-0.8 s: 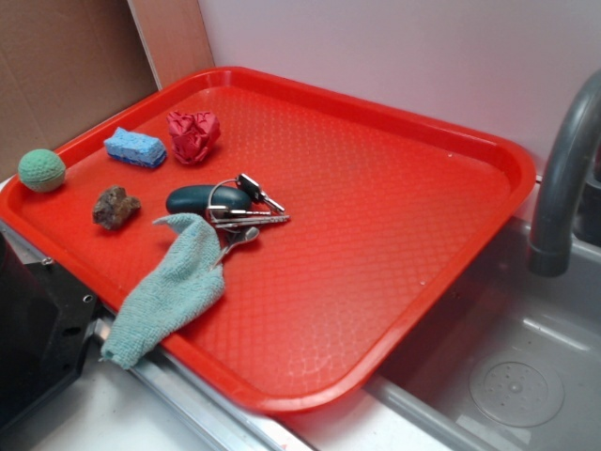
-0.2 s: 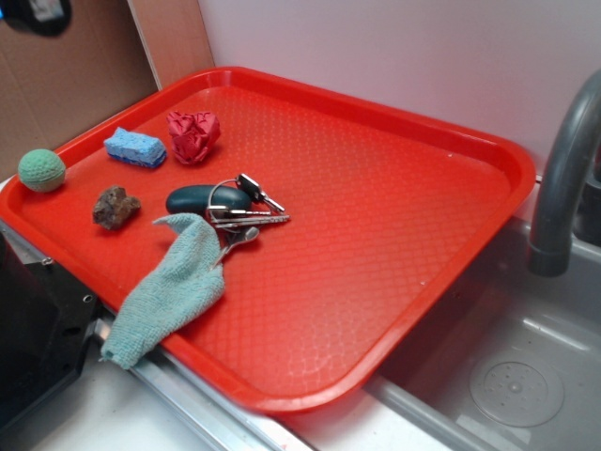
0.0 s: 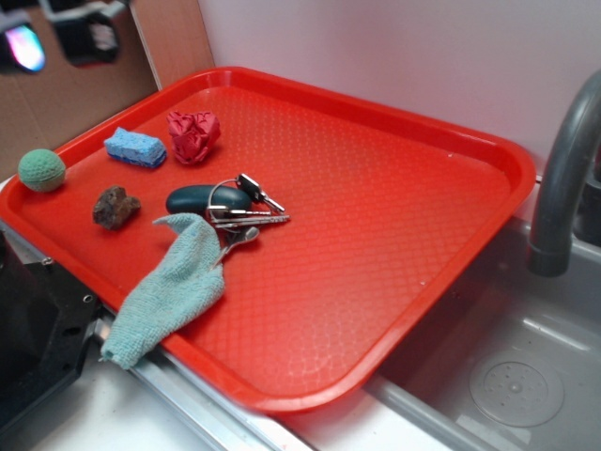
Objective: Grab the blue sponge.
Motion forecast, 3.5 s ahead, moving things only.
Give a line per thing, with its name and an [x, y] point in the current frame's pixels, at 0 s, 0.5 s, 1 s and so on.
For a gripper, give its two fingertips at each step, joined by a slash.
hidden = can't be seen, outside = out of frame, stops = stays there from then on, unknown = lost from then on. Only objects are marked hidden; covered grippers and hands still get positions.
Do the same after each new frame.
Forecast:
blue sponge: [135, 148] [136, 148] [140, 145] [144, 143] [147, 140] hidden hidden hidden
crumpled red paper: [193, 136] [195, 136] [204, 136] [213, 136] [223, 135] [226, 136] [229, 137] [232, 137]
robot's right gripper: [27, 65]/[88, 63] [87, 96]/[157, 85] [95, 98]/[162, 83] [101, 129]/[161, 100] [135, 161]/[186, 135] [151, 147]/[189, 135] [212, 15]/[258, 16] outside

